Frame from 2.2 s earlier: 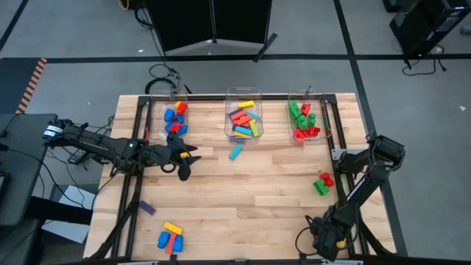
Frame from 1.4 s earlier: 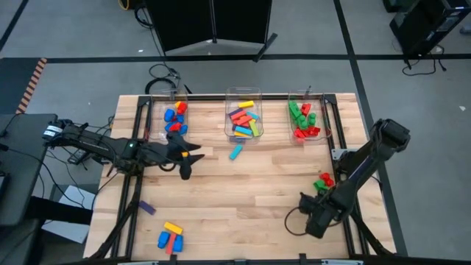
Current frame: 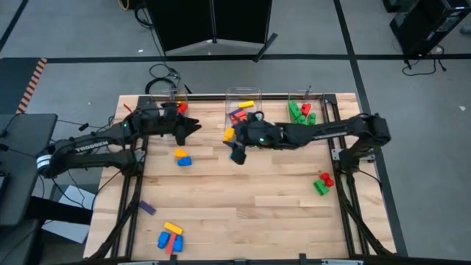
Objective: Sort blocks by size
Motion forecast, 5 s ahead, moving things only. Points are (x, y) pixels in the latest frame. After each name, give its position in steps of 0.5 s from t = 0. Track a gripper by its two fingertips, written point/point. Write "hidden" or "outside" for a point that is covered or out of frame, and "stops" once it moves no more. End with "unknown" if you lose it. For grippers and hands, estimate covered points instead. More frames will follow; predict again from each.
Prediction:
yellow chunky block: (229, 135) (219, 130) (219, 127) (220, 127) (221, 126) (221, 124) (220, 121) hidden hidden hidden hidden
robot's left gripper: (199, 121)/(202, 126) (206, 119)/(207, 122) (217, 120)/(217, 122) (222, 124)/(222, 126) (222, 126)/(222, 127) (222, 125)/(222, 126) (221, 122)/(221, 123) (212, 109)/(213, 110) (178, 100)/(183, 101) (164, 120)/(170, 122) (162, 124)/(168, 127)
robot's right gripper: (224, 142)/(229, 129) (215, 135)/(218, 121) (216, 133)/(218, 118) (217, 136)/(218, 121) (218, 136)/(219, 121) (218, 132)/(221, 115) (222, 127)/(226, 107) (247, 128)/(255, 112) (253, 141)/(261, 127) (243, 139)/(252, 125) (241, 142)/(251, 129)

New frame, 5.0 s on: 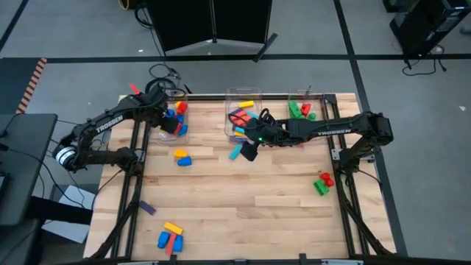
robot's left gripper: (162, 124)/(168, 127) (161, 124)/(170, 127) (164, 111)/(173, 116) (173, 110)/(181, 116) (195, 122)/(201, 129) (215, 144)/(219, 154) (224, 159)/(227, 169) (226, 158)/(230, 169) stops
robot's right gripper: (241, 142)/(251, 129) (241, 143)/(250, 131) (243, 143)/(254, 133) (264, 150)/(276, 142) (286, 165)/(297, 156) (311, 174)/(322, 165) (318, 187)/(326, 175) (315, 194)/(324, 183) (314, 196)/(323, 186) (313, 197)/(317, 192) (292, 186)/(296, 181)

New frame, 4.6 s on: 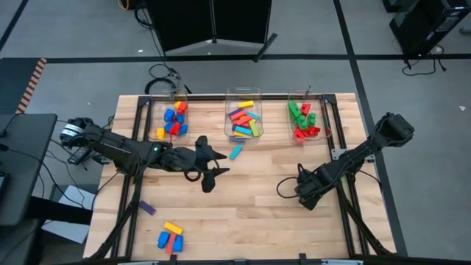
green studded block: hidden hidden (290, 130) (300, 125) (298, 130) stops
robot's left gripper: (227, 157)/(230, 169) (227, 155)/(230, 167) (219, 142)/(221, 153) (200, 130)/(202, 142) (193, 124)/(196, 135) (191, 121)/(196, 131) (191, 124)/(196, 135) (191, 142)/(196, 151) (174, 181)/(177, 191) (176, 201)/(175, 212) (177, 215)/(174, 226)
robot's right gripper: (312, 196)/(316, 191) (287, 181)/(291, 176) (287, 130)/(293, 127) (296, 123)/(302, 123) (293, 131)/(302, 131) (293, 127)/(302, 126) (297, 126)/(304, 122) (293, 143)/(297, 138) (289, 155)/(292, 149) (285, 160)/(288, 154) (282, 161)/(285, 154)

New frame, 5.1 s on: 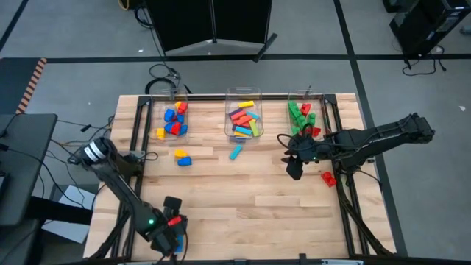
yellow bar block: hidden hidden hidden hidden hidden (244, 105) (244, 109) (245, 116) hidden (245, 115) hidden
robot's left gripper: (176, 218)/(173, 229) (176, 222)/(173, 232) (174, 223)/(173, 229) (180, 214)/(179, 219) (201, 165)/(203, 171) (231, 105)/(232, 110) (245, 112)/(246, 115) (243, 111)/(245, 117) (243, 98)/(247, 106) (231, 104)/(238, 112) (231, 124)/(237, 133)
robot's right gripper: (282, 160)/(285, 154) (281, 160)/(284, 154) (281, 160)/(284, 154) (281, 161)/(284, 154) (280, 159)/(283, 153) (279, 156)/(282, 151) (278, 155)/(281, 150) (278, 150)/(282, 145) (278, 149)/(282, 144) (278, 149)/(282, 144) (278, 154)/(281, 148)

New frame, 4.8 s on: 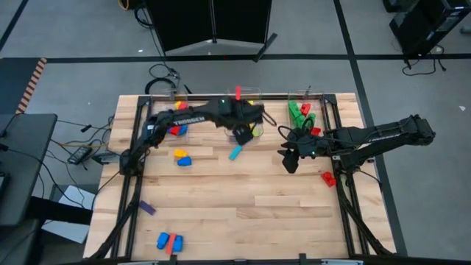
teal bar block: (235, 152) (235, 152) (235, 152) (235, 152) (235, 152) (239, 152) (245, 159) (255, 169) (260, 158) (256, 138) (249, 119)
robot's left gripper: (233, 116)/(239, 125) (221, 146)/(227, 154) (223, 157)/(229, 165) (233, 155)/(238, 163) (231, 152)/(237, 159) (234, 153)/(241, 159) (240, 161)/(243, 164) (249, 175)/(252, 179) (252, 163)/(254, 167) (246, 123)/(248, 127) (242, 113)/(245, 116)

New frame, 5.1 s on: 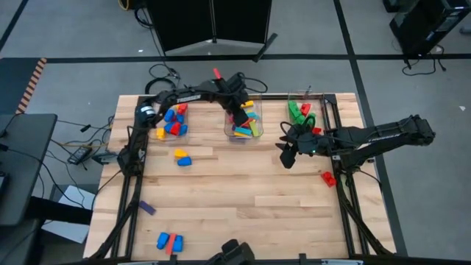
robot's left gripper: (243, 115)/(245, 118) (243, 114)/(245, 119) (247, 101)/(251, 109) (255, 100)/(260, 107) (267, 115)/(271, 124) (275, 137)/(279, 147) (264, 140)/(269, 152) (224, 161)/(226, 172) (198, 164)/(197, 175) (194, 162)/(193, 174) (195, 161)/(195, 172)
robot's right gripper: (276, 145)/(280, 139) (276, 141)/(280, 136) (276, 141)/(280, 136) (276, 142)/(281, 137) (291, 147)/(295, 142) (299, 147)/(301, 143) (295, 150)/(298, 145) (283, 154)/(286, 150) (275, 165)/(283, 155) (287, 175)/(296, 159) (314, 180)/(319, 164)

